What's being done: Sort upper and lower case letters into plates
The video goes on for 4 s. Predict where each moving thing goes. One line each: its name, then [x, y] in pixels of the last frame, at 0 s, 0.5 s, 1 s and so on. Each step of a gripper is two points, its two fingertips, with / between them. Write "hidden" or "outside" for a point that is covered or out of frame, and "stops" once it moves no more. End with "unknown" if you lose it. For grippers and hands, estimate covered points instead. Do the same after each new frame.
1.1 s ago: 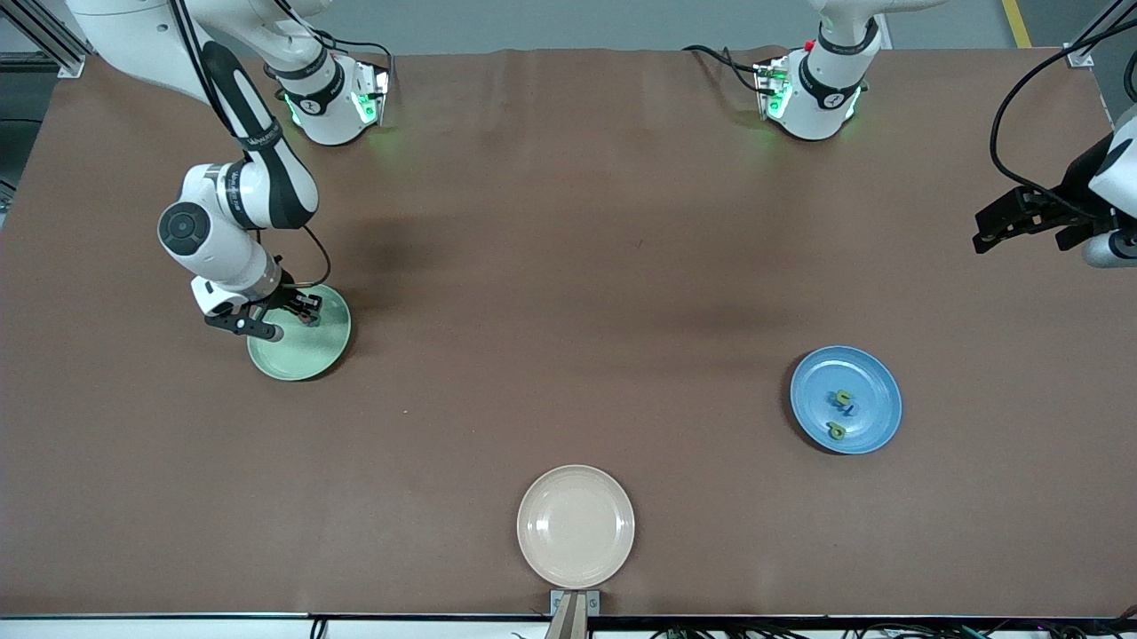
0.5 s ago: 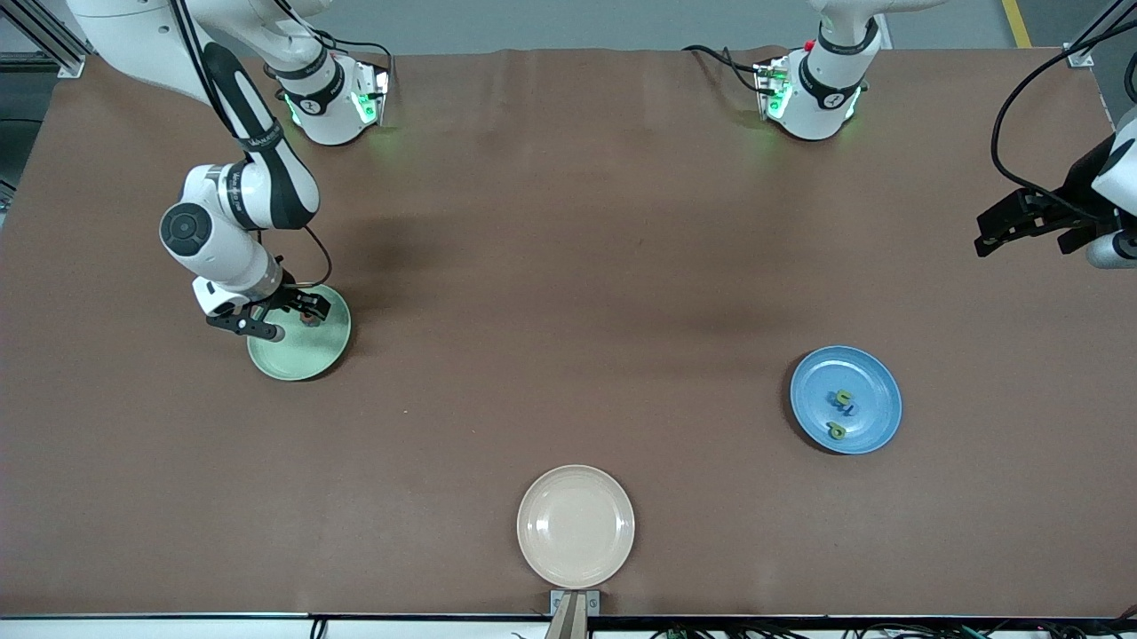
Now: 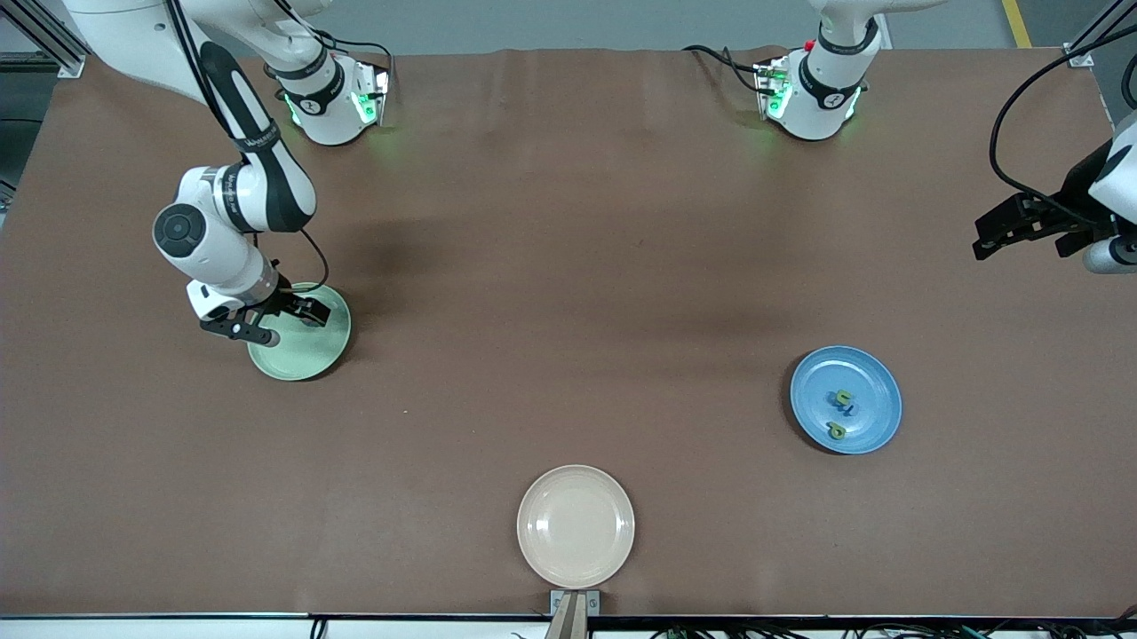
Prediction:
robot's left gripper: [980, 255]/[1056, 251] [990, 257]/[1068, 252] [989, 257]/[1066, 252] [991, 257]/[1068, 253] [990, 256]/[1069, 252] [982, 235]/[1061, 229] stops
robot's right gripper: [280, 313]/[322, 323] [219, 326]/[267, 336] [141, 322]/[198, 328] [68, 294]/[133, 300] [39, 291]/[110, 298] [52, 270]/[122, 276] [44, 241]/[115, 247] [47, 218]/[119, 222] [33, 207]/[108, 211]

